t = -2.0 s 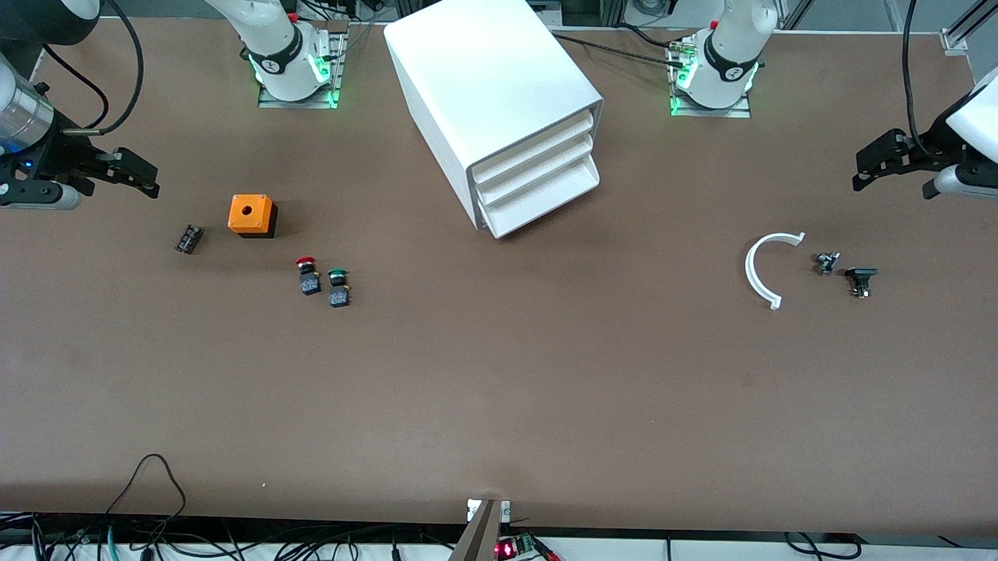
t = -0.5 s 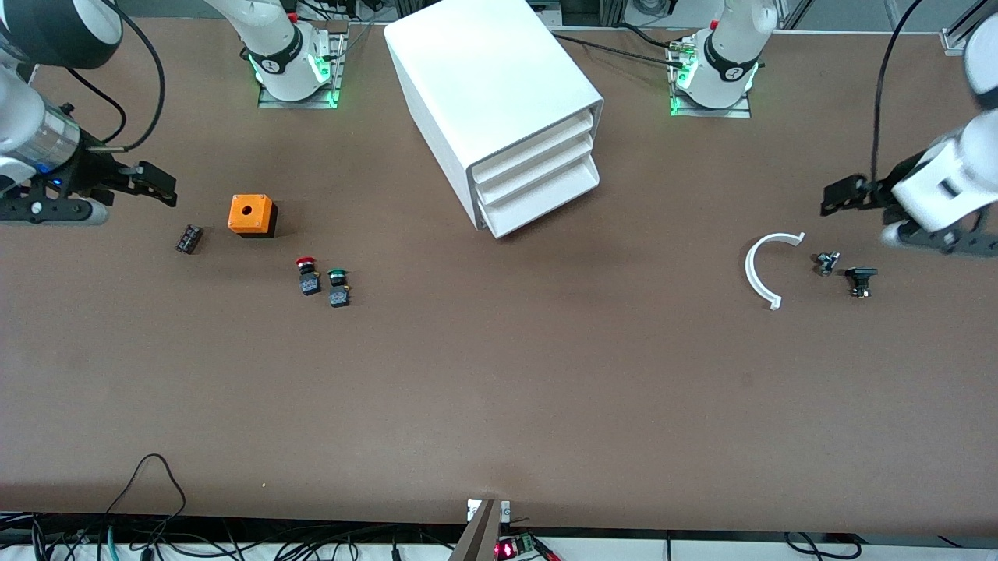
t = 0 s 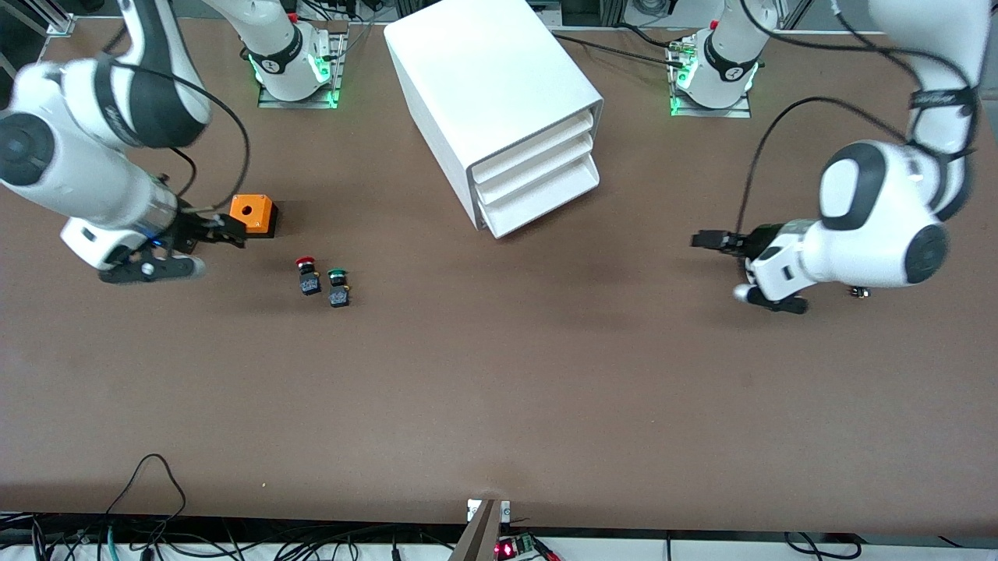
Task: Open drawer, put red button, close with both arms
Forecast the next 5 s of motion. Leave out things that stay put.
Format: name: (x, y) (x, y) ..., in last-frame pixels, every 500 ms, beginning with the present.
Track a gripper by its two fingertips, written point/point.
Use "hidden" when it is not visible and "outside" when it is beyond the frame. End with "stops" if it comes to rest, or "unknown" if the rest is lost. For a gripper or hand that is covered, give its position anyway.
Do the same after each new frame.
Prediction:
red push button: (309, 276) (309, 276) (309, 276) (309, 276) (309, 276) (309, 276) (307, 268) (296, 274) (284, 281) (288, 281) (345, 261)
white drawer: (507, 111) (507, 111) (507, 111) (509, 114) (545, 183) (560, 204) stops
robot's left gripper: (693, 240)/(730, 250) (581, 197)/(608, 204) (545, 169)/(571, 178) (548, 166)/(558, 169) (587, 225)/(594, 227) (605, 251)/(617, 253) (684, 256)/(720, 269) (798, 214)/(852, 232) (838, 197)/(899, 209) stops
robot's right gripper: (187, 247)/(239, 243) (252, 278)/(297, 269) (267, 295)/(308, 280) (275, 296)/(314, 281) (281, 291)/(319, 276) (284, 287)/(321, 272) (294, 284)/(311, 278) (299, 294)/(316, 287) (274, 306)/(294, 298) (273, 302)/(295, 292) (328, 289)/(348, 273)

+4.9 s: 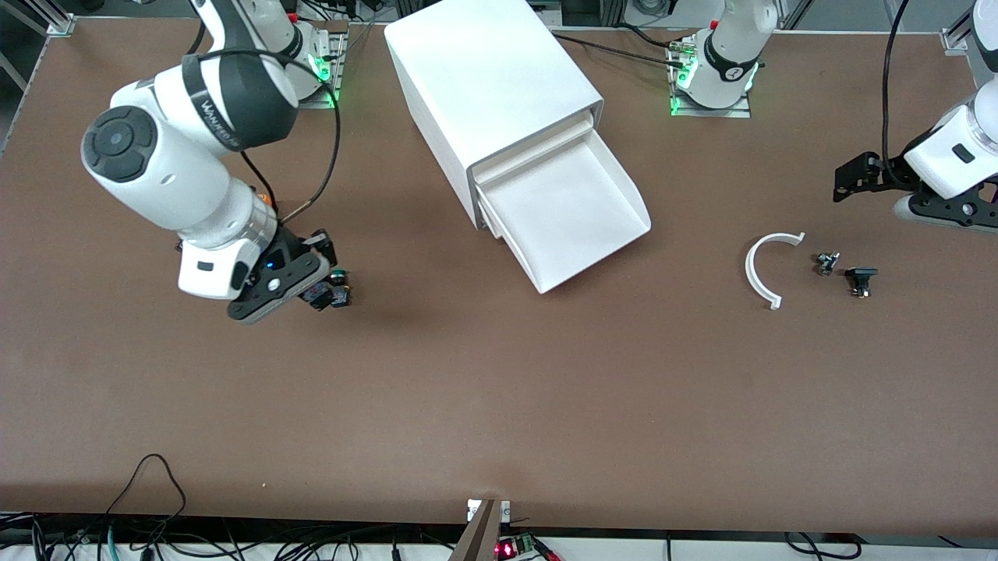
red push button: (317, 271) (420, 235) (513, 206) (559, 202) (553, 212) (556, 211) (556, 209) (555, 207) (555, 207) hidden hidden
white drawer: (560, 204) (560, 204) (560, 204) (560, 204) (560, 204) (560, 204) (560, 204) (560, 204) (560, 204) (537, 165) (511, 119)
robot's left gripper: (836, 197)/(897, 207) (836, 197)/(896, 207) (836, 197)/(896, 207) (835, 197)/(896, 207) (833, 204)/(893, 213) (816, 226)/(872, 234) (789, 259)/(842, 267) (674, 311)/(716, 311) (606, 291)/(645, 286) (570, 234)/(610, 236) (545, 199)/(584, 207)
robot's right gripper: (307, 296)/(329, 282) (415, 254)/(429, 233) (526, 217)/(532, 194) (565, 213)/(562, 193) (559, 216)/(552, 197) (559, 216)/(551, 198) (572, 224)/(562, 182) (440, 268)/(470, 222) (290, 275)/(348, 262) (144, 261)/(206, 269) (90, 247)/(150, 259)

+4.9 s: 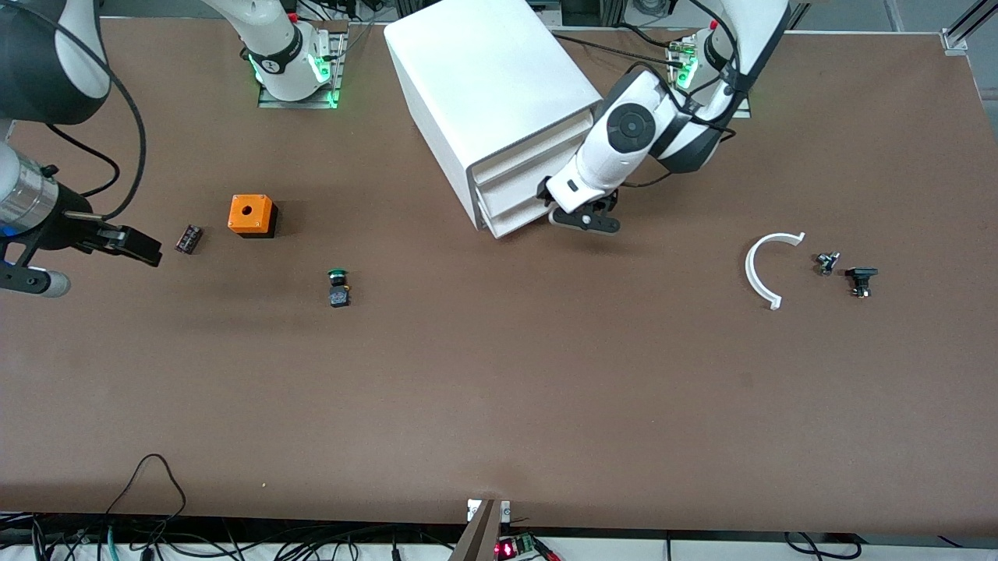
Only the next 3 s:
robot's left gripper: (547, 202)/(587, 210) (555, 210)/(595, 216) (685, 266)/(730, 268) (818, 195)/(875, 204) (838, 182)/(901, 192) (839, 202)/(901, 212) (841, 200)/(903, 210)
robot's right gripper: (95, 248)/(155, 260) (69, 232)/(128, 239) (87, 219)/(145, 224) (86, 199)/(145, 203) (79, 196)/(139, 195) (75, 192)/(134, 197) (68, 192)/(129, 195)

